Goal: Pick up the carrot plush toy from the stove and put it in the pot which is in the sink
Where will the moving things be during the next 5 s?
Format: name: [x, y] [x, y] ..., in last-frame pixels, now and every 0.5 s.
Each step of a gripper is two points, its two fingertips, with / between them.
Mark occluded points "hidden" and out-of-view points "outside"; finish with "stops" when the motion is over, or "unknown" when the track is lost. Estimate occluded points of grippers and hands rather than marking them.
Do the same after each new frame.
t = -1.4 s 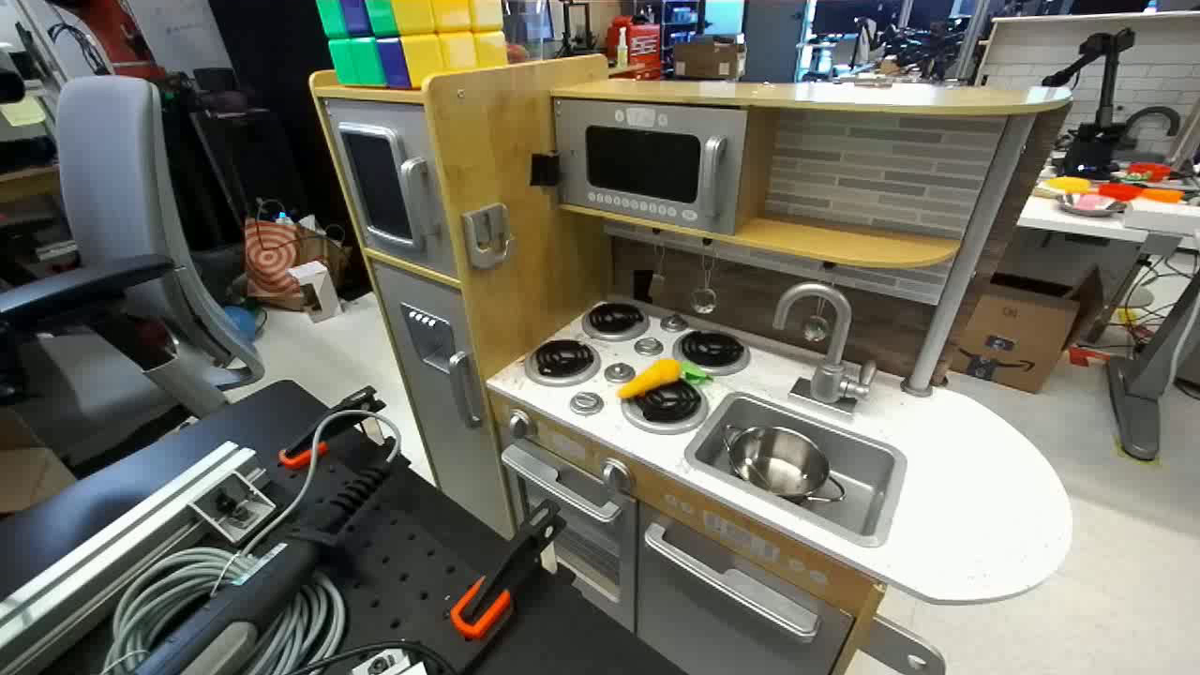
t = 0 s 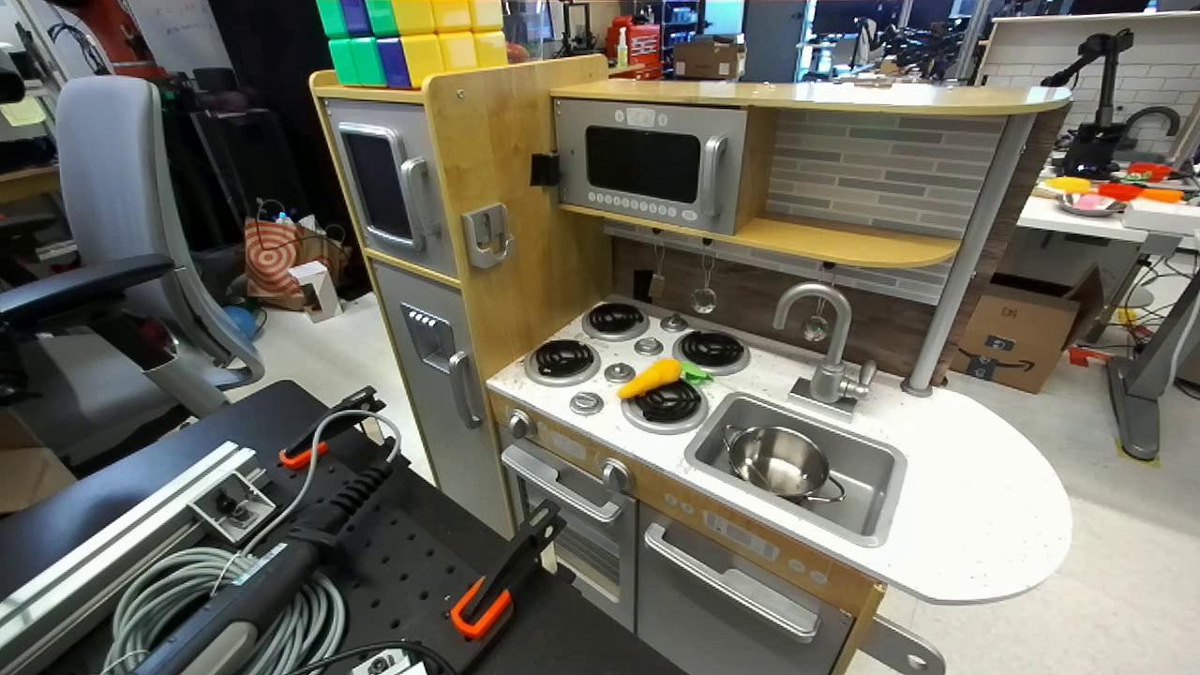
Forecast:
gripper: outside [527, 62]/[467, 64] [620, 197]/[562, 197] [639, 192]/[581, 194] [613, 272]/[567, 260] [627, 314]/[596, 296] [640, 305]/[611, 291] [641, 313]/[612, 297] [662, 345]/[635, 323] [671, 357]/[644, 336] [666, 379]/[640, 359]

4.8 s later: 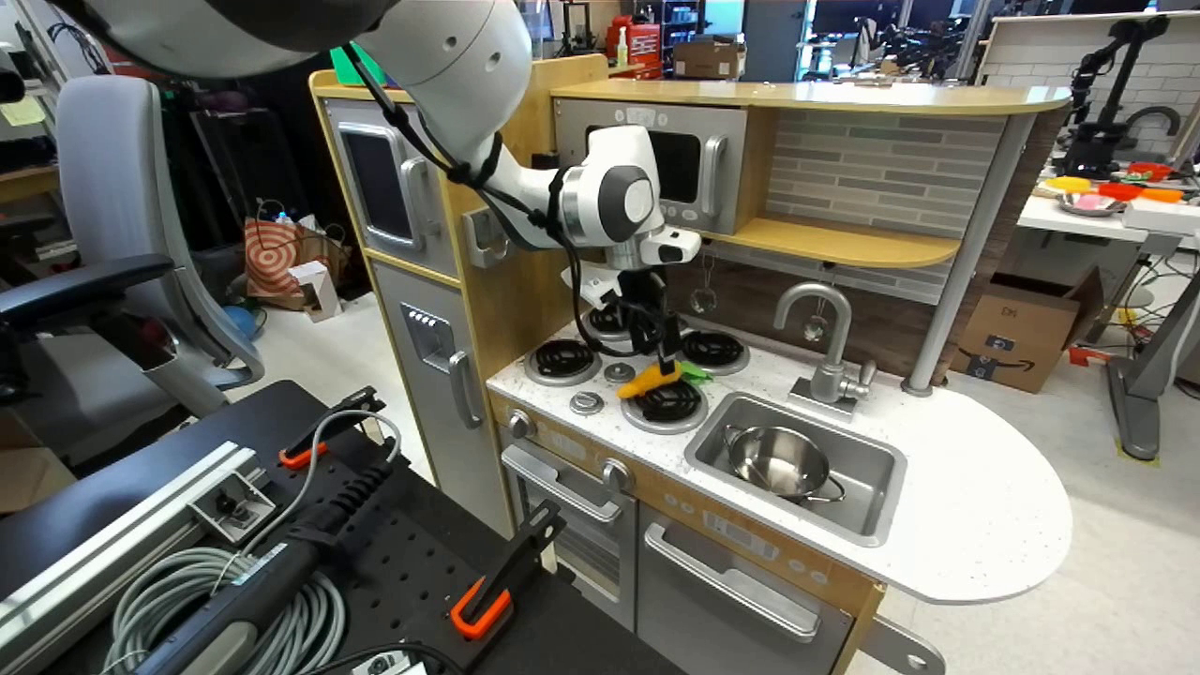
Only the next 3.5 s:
orange carrot plush toy: [662, 379] [663, 379] [672, 380] [707, 382] [746, 403] [778, 442] [790, 436] [796, 464]
gripper: [669, 371]/[643, 351] [666, 387]/[645, 371] [667, 388]/[660, 383] [705, 381]/[702, 378] [751, 413]/[749, 409] [773, 449]/[772, 445] [786, 443]/[785, 433] [779, 444]/[774, 414]

